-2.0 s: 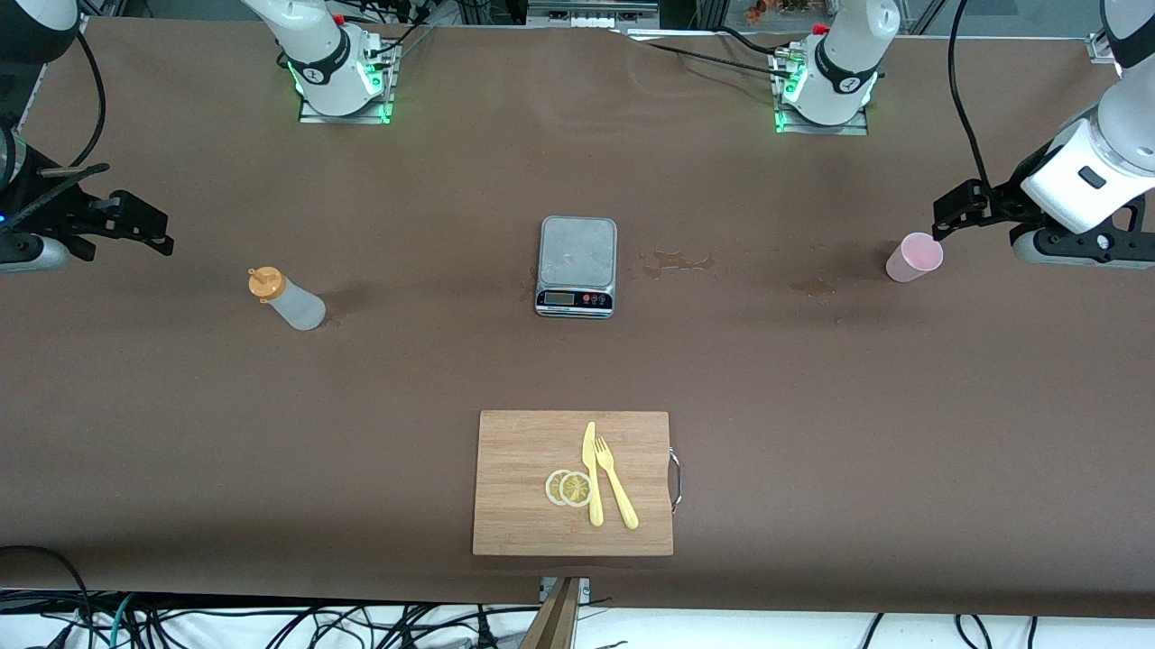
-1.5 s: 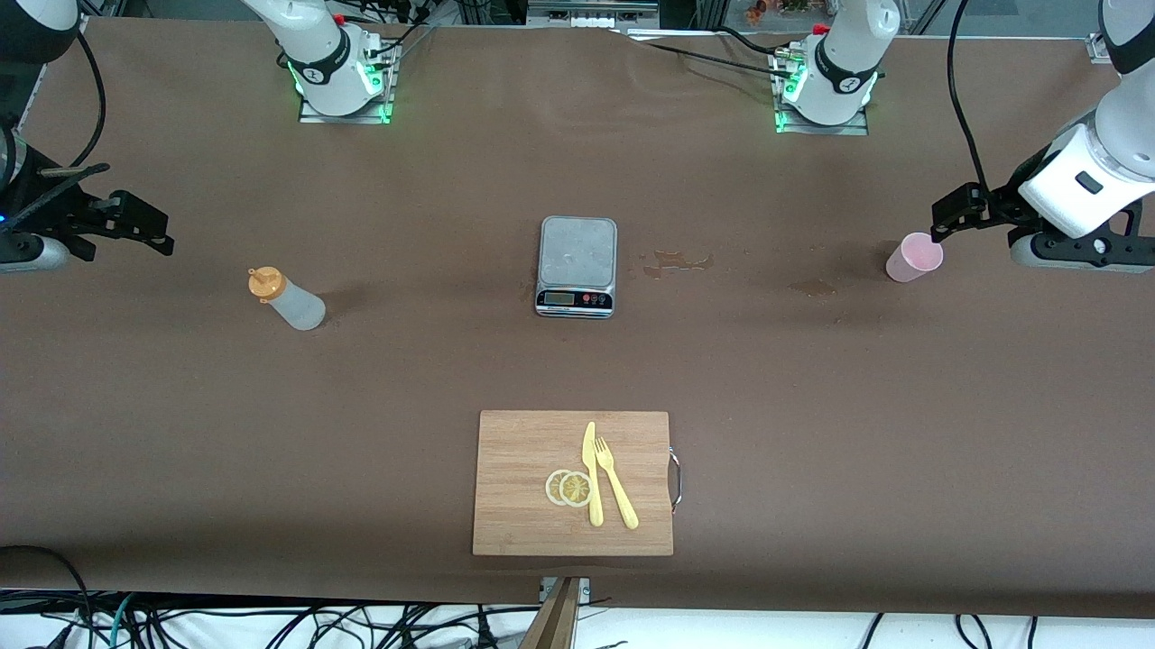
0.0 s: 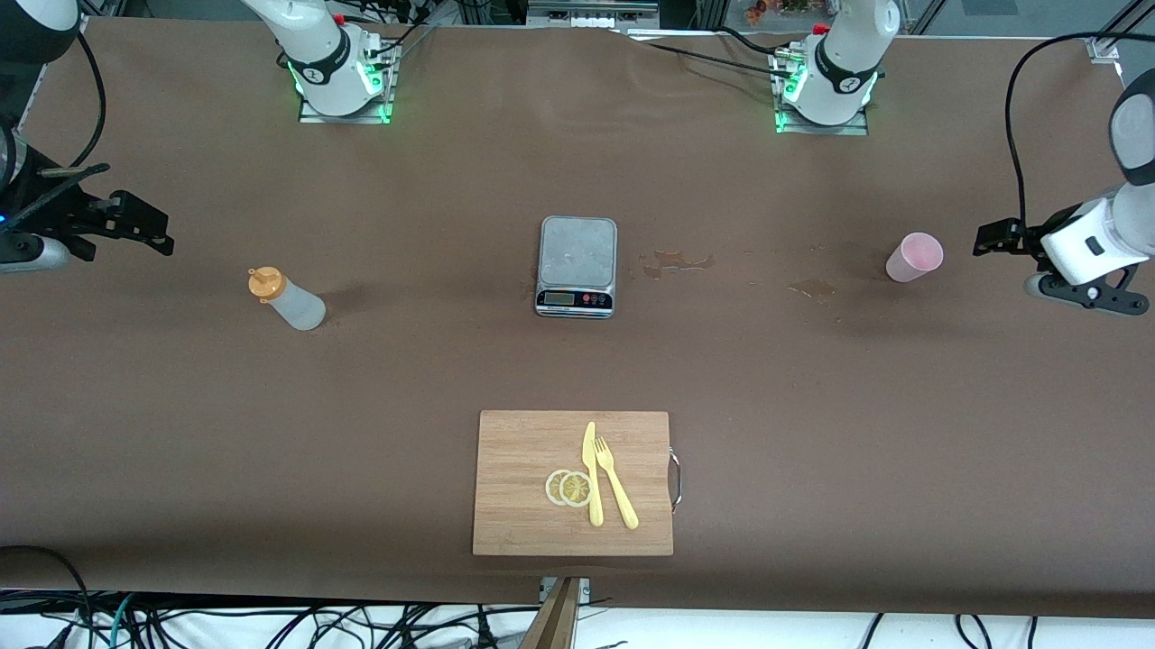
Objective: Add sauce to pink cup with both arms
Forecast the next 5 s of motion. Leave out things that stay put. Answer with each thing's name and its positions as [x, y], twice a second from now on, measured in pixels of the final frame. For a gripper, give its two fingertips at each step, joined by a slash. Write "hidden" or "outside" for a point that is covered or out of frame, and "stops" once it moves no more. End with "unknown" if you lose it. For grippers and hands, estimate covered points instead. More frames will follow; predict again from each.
pink cup: [915, 258] [915, 258] [914, 258] [914, 260] [917, 265] [896, 271] [836, 277] [777, 282] [694, 271] [643, 263] hidden
robot's left gripper: [978, 249]/[1037, 263] [949, 268]/[1000, 284] [928, 265]/[974, 282] [926, 266]/[962, 280] [938, 274]/[942, 276] [940, 279]/[942, 280] [909, 288]/[911, 289] [806, 292]/[809, 293] [695, 274]/[698, 275] [645, 262]/[647, 263] [602, 248]/[605, 248]

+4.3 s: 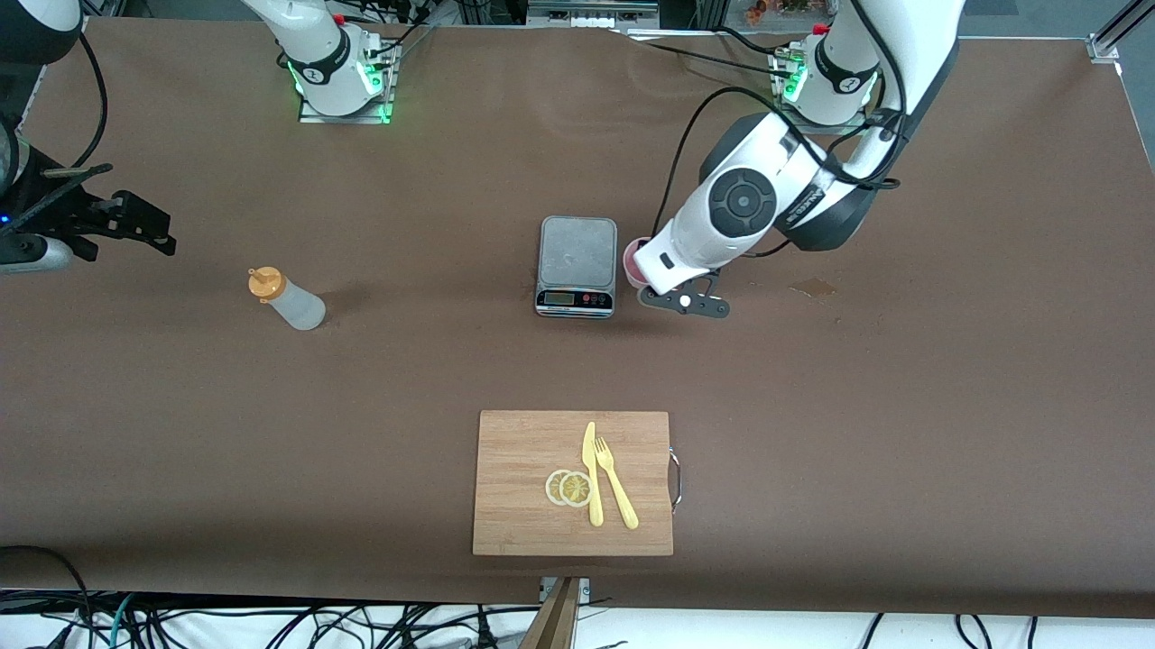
pink cup: [643, 263] hidden hidden hidden hidden hidden hidden [594, 245] stops
robot's left gripper: [665, 267]/[667, 267] [615, 253]/[617, 254] [599, 245]/[602, 246] [592, 245]/[594, 246] [586, 249]/[604, 253] [581, 236]/[631, 245] [618, 230]/[674, 237] [694, 279]/[757, 283] [819, 290]/[889, 300] [926, 266]/[1001, 274] [939, 251]/[1012, 257]
robot's right gripper: [96, 254]/[169, 249] [96, 254]/[169, 249] [96, 254]/[169, 249] [96, 254]/[169, 249] [96, 254]/[169, 249] [94, 254]/[167, 249] [83, 250]/[158, 244] [91, 254]/[163, 226] [119, 262]/[168, 215] [137, 267]/[161, 212] [173, 296]/[179, 241]

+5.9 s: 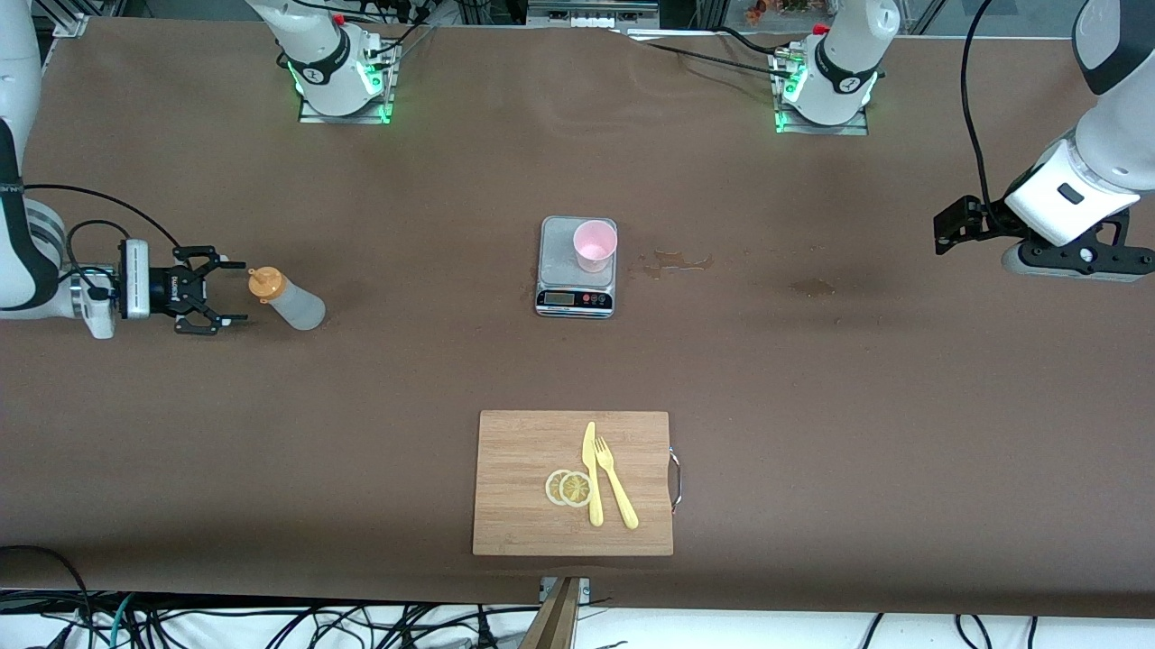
sauce bottle with orange cap: [289, 299] [289, 299] [290, 301] [294, 307] [302, 310] [321, 320] [338, 313] [382, 290] [426, 267] [467, 246] [483, 233]
robot's left gripper: [940, 247]/[1011, 253] [939, 247]/[1011, 253] [940, 245]/[1012, 251] [943, 246]/[1015, 251] [946, 246]/[1018, 251] [951, 247]/[1022, 251] [961, 248]/[1032, 251] [972, 257]/[1044, 259] [980, 258]/[1051, 258] [978, 258]/[1049, 259] [962, 262]/[1033, 265]
robot's right gripper: [247, 315]/[246, 267] [276, 327]/[276, 280] [289, 329]/[288, 283] [297, 320]/[296, 292] [309, 318]/[308, 299] [322, 332]/[321, 312] [334, 324]/[335, 302] [377, 302]/[379, 281] [418, 283]/[421, 262] [446, 253]/[449, 233] [476, 235]/[478, 215]

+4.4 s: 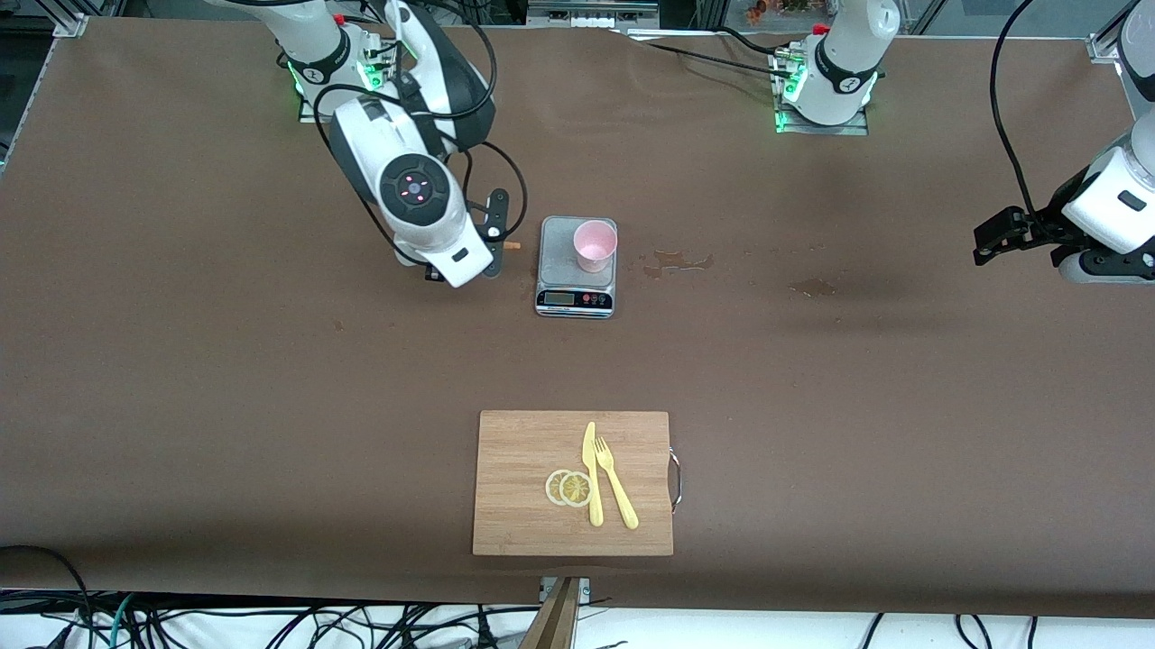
sauce bottle with orange cap: [466, 247] [481, 234] [490, 228] [489, 228] hidden [408, 281] [340, 278] [260, 276] [271, 297] [296, 309] [300, 310]
robot's left gripper: [979, 258]/[1050, 259] [963, 260]/[1035, 263] [947, 268]/[1017, 273] [965, 267]/[1035, 274] [976, 268]/[1046, 273] [974, 268]/[1044, 273] [970, 267]/[1040, 273] stops
robot's right gripper: [443, 256]/[446, 235] [473, 236]/[475, 216] [487, 233]/[489, 215] [486, 236]/[488, 218] [465, 252]/[468, 234] [421, 274]/[424, 255] [333, 287]/[332, 266] [255, 283]/[251, 263] [277, 305]/[273, 288] [306, 316]/[303, 298] [292, 336]/[287, 299]

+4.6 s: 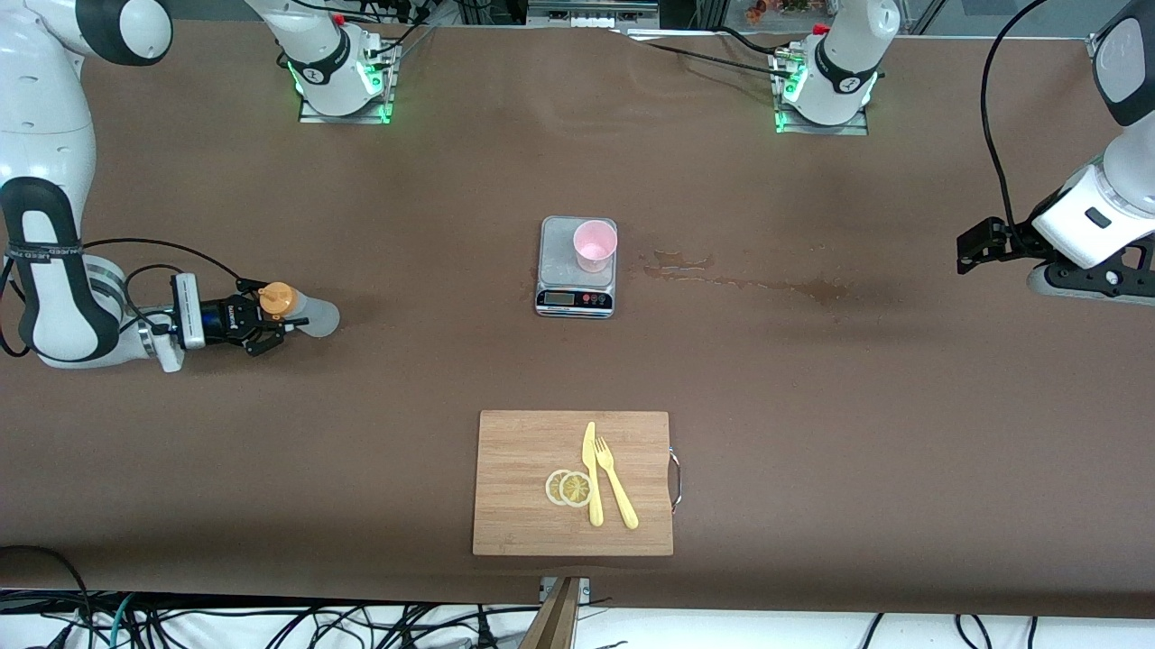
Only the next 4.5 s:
robot's left gripper: [962, 267]/[1032, 274] [963, 267]/[1033, 274] [960, 267]/[1030, 275] [954, 269]/[1025, 277] [946, 268]/[1017, 278] [956, 269]/[1029, 279] [957, 269]/[1031, 279] [959, 270]/[1034, 280] [958, 271]/[1032, 281] [907, 260]/[978, 276]
robot's right gripper: [307, 318]/[303, 298] [286, 341]/[281, 298] [236, 341]/[231, 294] [134, 318]/[137, 259] [115, 293]/[139, 232] [93, 275]/[142, 226] [85, 255]/[154, 228] [88, 238]/[164, 223] [77, 225]/[154, 212] [66, 221]/[145, 208]

